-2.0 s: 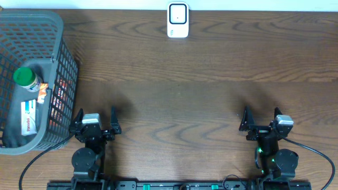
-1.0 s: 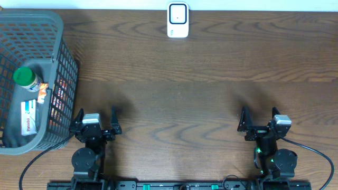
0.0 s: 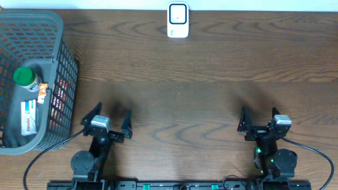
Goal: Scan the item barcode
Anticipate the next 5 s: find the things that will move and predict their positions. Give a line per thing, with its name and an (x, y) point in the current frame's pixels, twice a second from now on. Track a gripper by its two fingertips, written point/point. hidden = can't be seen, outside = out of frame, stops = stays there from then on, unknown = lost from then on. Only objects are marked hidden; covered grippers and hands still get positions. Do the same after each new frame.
green-lidded jar: (27, 79) (27, 79) (27, 79) (27, 79) (27, 79) (28, 79) (29, 79) (28, 80) (11, 65) (21, 36) hidden
robot's left gripper: (102, 104)/(129, 110) (98, 72)/(129, 85) (14, 37)/(50, 25) outside/(9, 52) outside/(19, 63) (20, 87)/(38, 69) (24, 85)/(38, 72) (25, 88)/(37, 77) outside/(6, 55) (45, 45)/(64, 32) (135, 50)/(155, 46)

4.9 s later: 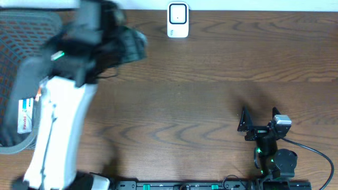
green-lidded jar: hidden (166, 68) hidden hidden (178, 82) stops
robot's left gripper: (123, 47)/(144, 42) (158, 69)/(175, 68) (172, 81)/(188, 81) (166, 88)/(189, 87) (39, 40)/(72, 17) outside/(10, 73) (35, 97)/(46, 75) (43, 100)/(52, 79) (46, 98)/(53, 81) (41, 99)/(48, 84) (18, 73)/(27, 52)

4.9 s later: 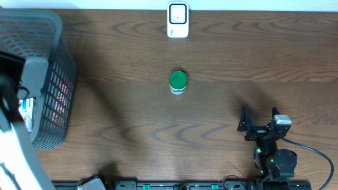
small orange packet: hidden (121, 64) hidden hidden (148, 105) stops
robot's left gripper: (4, 77)/(12, 54) (110, 75)/(127, 64) (142, 107)/(157, 101) (137, 112)/(159, 104) (61, 60)/(92, 43) outside/(2, 80) (5, 119)/(31, 103) (12, 123)/(39, 111) (18, 127)/(42, 115) (25, 122)/(40, 114) (6, 109)/(24, 99)

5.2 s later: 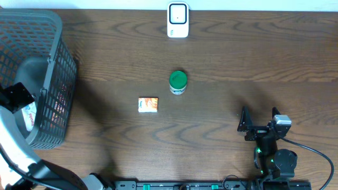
white Panadol box: (30, 113) (30, 113) hidden hidden (6, 84) (25, 68) (73, 76) (129, 110) (158, 137) stops
robot's left gripper: outside/(24, 95) (23, 123)/(47, 112) (33, 119)/(46, 113) (29, 119)/(42, 113) outside/(13, 90) (12, 81)/(27, 73) (74, 87)/(85, 85) (106, 98)/(119, 98) (136, 100)/(148, 101) (117, 75)/(144, 77) outside/(9, 40)

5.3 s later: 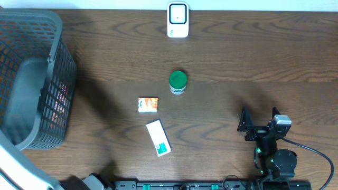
red candy bar: (59, 103) (59, 103) (58, 104) (56, 101) (53, 98) (52, 97) (51, 97) (51, 97) (49, 95) (47, 92) (45, 90)
robot's left gripper: outside (11, 103)/(36, 90) (37, 108)/(58, 101) (45, 111)/(66, 106) (25, 119)/(50, 110) (36, 115)/(56, 110) (46, 113)/(54, 111) (36, 106)/(59, 101) (33, 88)/(57, 91) (40, 91)/(62, 96) (46, 91)/(55, 92)

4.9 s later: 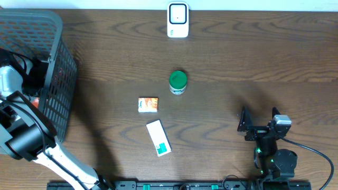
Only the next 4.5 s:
red candy bar: (45, 90) (44, 92) (27, 76) (22, 63) (77, 71) (130, 86) (163, 102) (195, 118) (208, 124) (208, 124)
robot's left gripper: (46, 91)/(55, 92) (46, 91)/(54, 91) (22, 75)/(32, 73) outside/(13, 62) (76, 76)/(86, 76) (138, 87)/(146, 92) (182, 98)/(188, 104) (204, 118)/(210, 124) (200, 110)/(214, 123) (158, 80)/(185, 90)
robot's right gripper: (246, 107)/(272, 107) (246, 107)/(272, 107) (246, 107)/(272, 107) (246, 107)/(272, 107) (246, 107)/(272, 107) (246, 107)/(272, 107) (246, 107)/(272, 107) (246, 107)/(272, 107) (242, 108)/(268, 107) (245, 122)/(271, 124)

